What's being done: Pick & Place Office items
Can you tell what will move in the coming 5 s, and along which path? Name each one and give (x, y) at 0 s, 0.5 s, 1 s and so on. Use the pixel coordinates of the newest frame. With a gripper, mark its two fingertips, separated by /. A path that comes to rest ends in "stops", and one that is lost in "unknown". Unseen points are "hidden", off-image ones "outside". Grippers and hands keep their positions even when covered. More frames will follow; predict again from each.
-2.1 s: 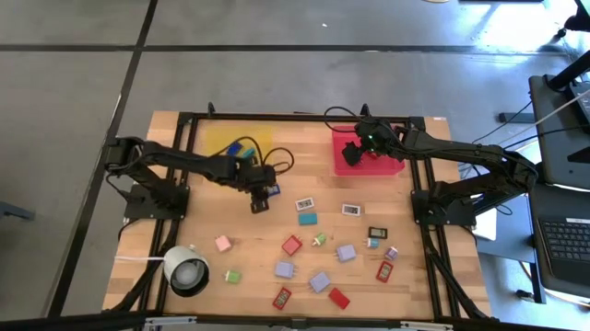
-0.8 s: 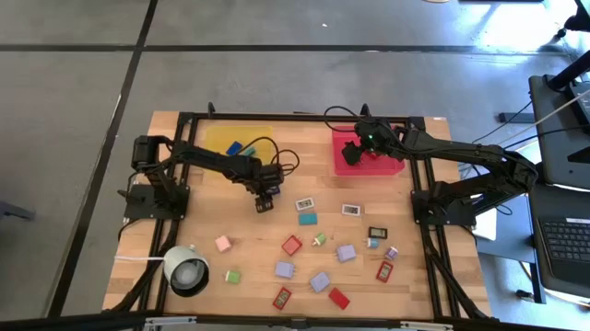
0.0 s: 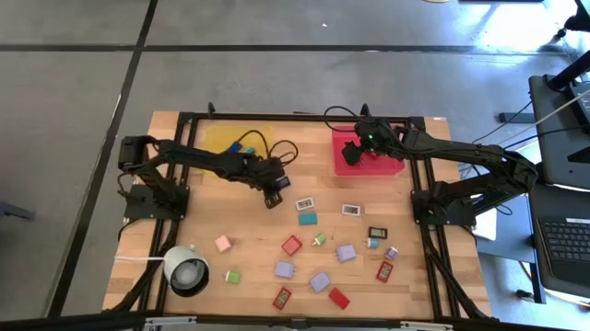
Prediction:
dark blue eraser: (282, 183) (262, 144) hidden hidden hidden hidden hidden (239, 155) stops
robot's left gripper: (276, 182)/(280, 190) (255, 144)/(261, 151) (233, 143)/(240, 149) (233, 150)/(239, 156) (232, 148)/(239, 157) (269, 155)/(276, 163) (300, 187)/(303, 200) (306, 197)/(308, 212) (304, 198)/(307, 212) (304, 200)/(307, 209) (305, 196)/(307, 204)

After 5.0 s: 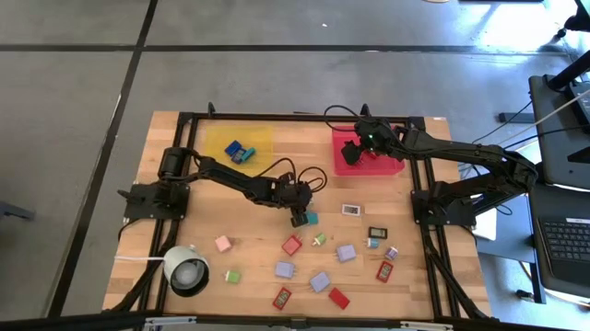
robot's left gripper: (305, 196)/(307, 204) (293, 162)/(297, 170) (256, 144)/(262, 151) (238, 140)/(244, 147) (235, 145)/(241, 151) (239, 149)/(245, 154) (239, 150)/(246, 155) (239, 149)/(248, 156) (264, 167)/(270, 175) (259, 216)/(261, 226) (256, 224)/(250, 236)

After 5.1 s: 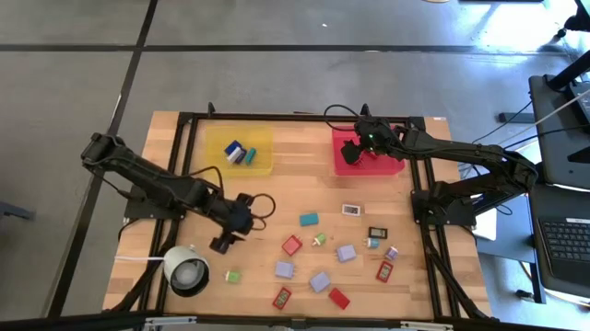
robot's left gripper: (251, 227)/(245, 239) (241, 227)/(234, 238) (234, 226)/(222, 237) (229, 232)/(216, 242) (228, 235)/(215, 244) (228, 236)/(214, 245) (226, 240)/(212, 248) (234, 229)/(222, 238) (233, 233)/(221, 244) (238, 229)/(224, 238) (238, 229)/(224, 234)

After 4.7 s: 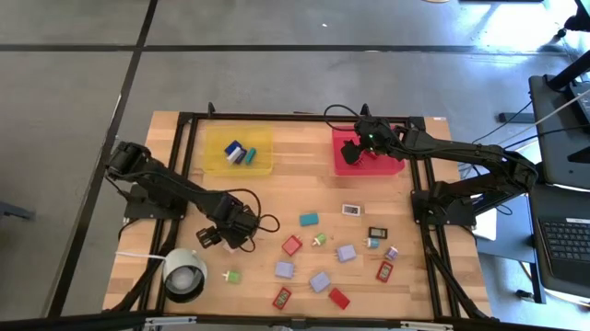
pink charger plug: (230, 245) hidden (233, 246) (233, 246) (233, 246) hidden hidden hidden hidden hidden (305, 140)
robot's left gripper: (237, 231)/(223, 239) (241, 231)/(228, 236) (253, 226)/(241, 233) (250, 214)/(253, 227) (235, 229)/(241, 246) (231, 233)/(237, 253) (233, 235)/(237, 252) (236, 224)/(240, 235) (264, 168)/(271, 178) (285, 134)/(293, 143) (305, 132)/(312, 141)

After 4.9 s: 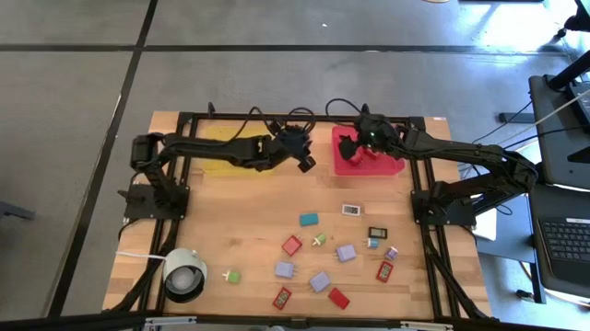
pink charger plug: (303, 141) (310, 140) (313, 135) (314, 133) (314, 133) (320, 134) hidden hidden hidden hidden (359, 144)
robot's left gripper: (303, 132)/(310, 141) (309, 136)/(316, 144) (313, 131)/(320, 139) (315, 132)/(322, 139) (316, 133)/(322, 140) (313, 129)/(321, 139) (303, 129)/(312, 138) (301, 139)/(309, 149) (301, 141)/(310, 151) (303, 156)/(308, 168) (304, 180)/(307, 192)
robot's right gripper: (339, 136)/(352, 127) (329, 146)/(339, 135) (313, 151)/(320, 134) (305, 145)/(313, 127) (307, 141)/(314, 129) (312, 139)/(316, 133) (348, 132)/(353, 126) (355, 148)/(360, 144) (354, 155)/(359, 150) (352, 156)/(361, 146) (354, 149)/(366, 139)

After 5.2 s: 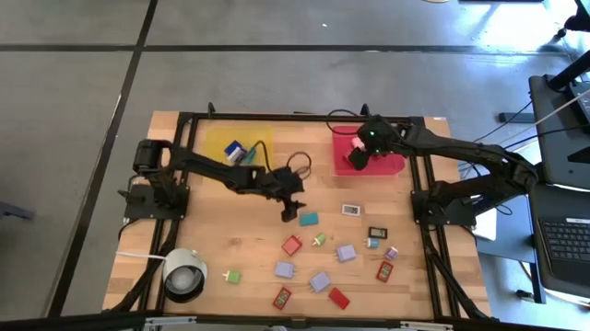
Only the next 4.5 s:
teal eraser: (309, 220) (309, 220) (309, 219) (306, 207) (301, 188) hidden hidden (250, 151) stops
robot's left gripper: (304, 192)/(306, 206) (311, 212)/(312, 226) (309, 215)/(309, 228) (310, 212)/(310, 221) (282, 163)/(286, 172) (253, 147)/(258, 154) (246, 149)/(252, 156) (243, 149)/(250, 156) (258, 147)/(266, 156) (264, 217)/(264, 228)
robot's right gripper: (352, 152)/(362, 142) (351, 154)/(361, 144) (351, 154)/(362, 144) (351, 154)/(362, 143) (348, 160)/(358, 150) (346, 168)/(354, 156) stops

